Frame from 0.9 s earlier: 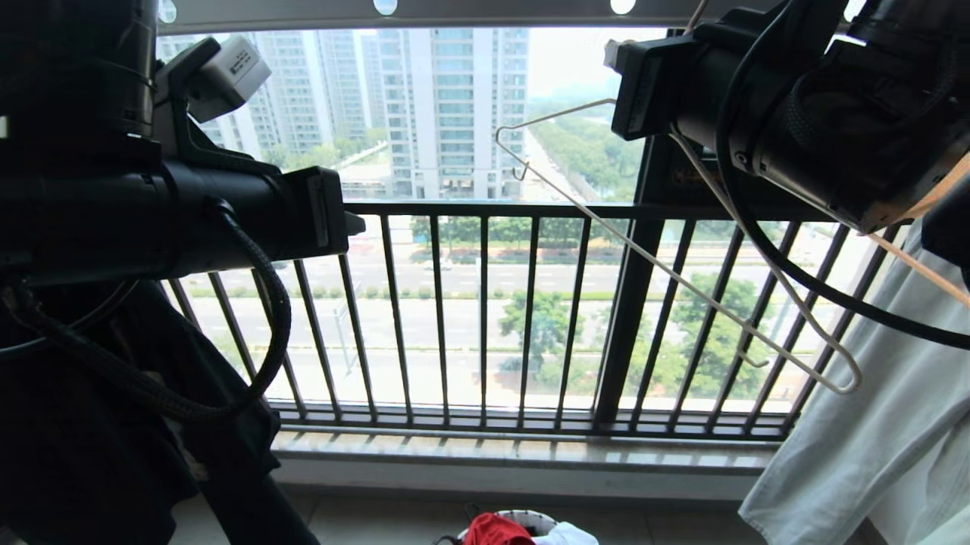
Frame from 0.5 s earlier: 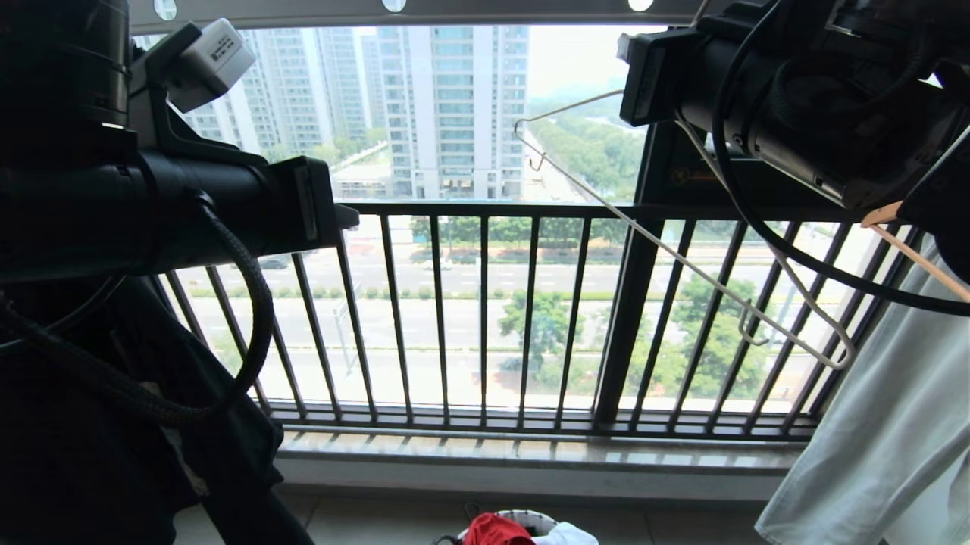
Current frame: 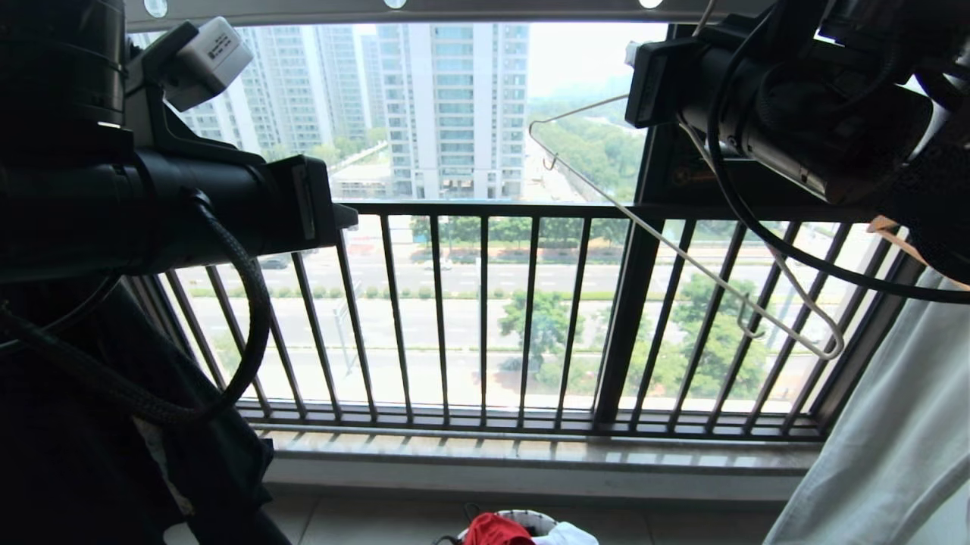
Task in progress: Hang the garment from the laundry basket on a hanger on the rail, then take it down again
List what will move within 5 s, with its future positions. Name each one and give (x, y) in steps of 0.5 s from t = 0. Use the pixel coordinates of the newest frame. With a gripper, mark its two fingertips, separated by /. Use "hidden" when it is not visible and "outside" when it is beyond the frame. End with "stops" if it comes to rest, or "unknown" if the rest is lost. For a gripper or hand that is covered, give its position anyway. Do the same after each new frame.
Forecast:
white wire hanger: (685, 189) (669, 191) (658, 197) (665, 204) (671, 211) (658, 211) (629, 209) (616, 207) stops
robot's left gripper: (354, 214)/(357, 214) (351, 211)/(354, 211) (346, 207)/(349, 207) (345, 206)/(348, 205) (345, 207)/(348, 206) (344, 205)/(348, 204) (343, 222)/(346, 221) (230, 265)/(234, 265) outside outside outside
robot's right gripper: (635, 52)/(642, 51) (617, 70)/(624, 69) (599, 95)/(605, 94) (587, 94)/(621, 87) (585, 98)/(658, 83) (664, 55)/(768, 39) (906, 22)/(968, 21) outside outside stops

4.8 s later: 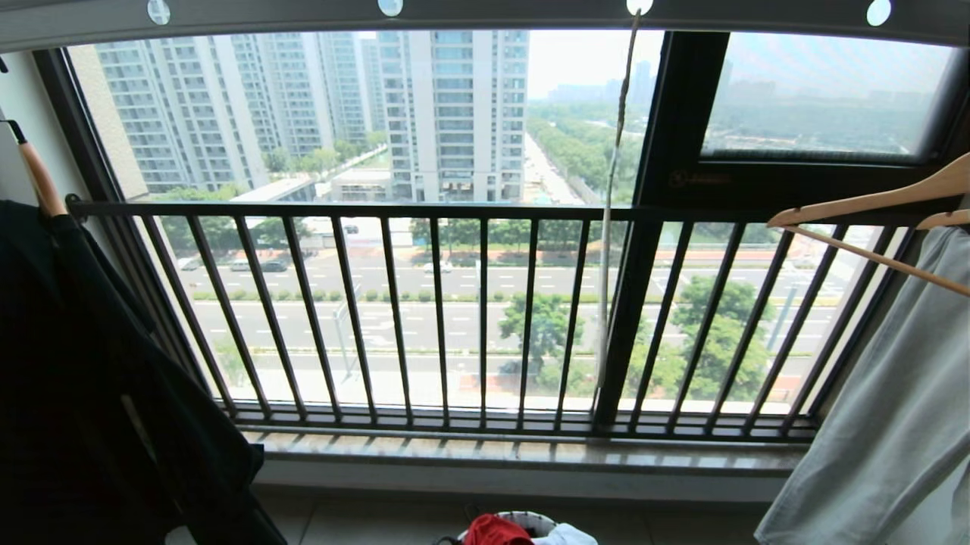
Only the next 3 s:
white wire hanger: (614, 209) (605, 206) (588, 196) (571, 187) (578, 186) stops

